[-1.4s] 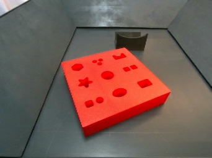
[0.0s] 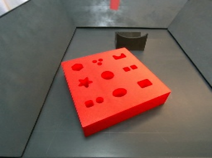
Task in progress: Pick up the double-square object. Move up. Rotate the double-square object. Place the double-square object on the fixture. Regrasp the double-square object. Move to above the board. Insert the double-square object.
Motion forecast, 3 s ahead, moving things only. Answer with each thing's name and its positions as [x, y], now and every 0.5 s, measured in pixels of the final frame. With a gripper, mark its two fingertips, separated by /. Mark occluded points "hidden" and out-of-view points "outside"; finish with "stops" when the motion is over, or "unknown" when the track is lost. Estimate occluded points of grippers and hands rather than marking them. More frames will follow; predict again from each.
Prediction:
red double-square peg: [119, 0] [126, 10] [124, 24] [125, 31] [129, 40] [134, 46] [133, 51]
gripper: outside [137, 3]/[120, 0] [132, 23]/[119, 19] [130, 31]/[120, 26] [135, 39]/[125, 34] [140, 47]/[132, 42] [137, 53]/[130, 47]

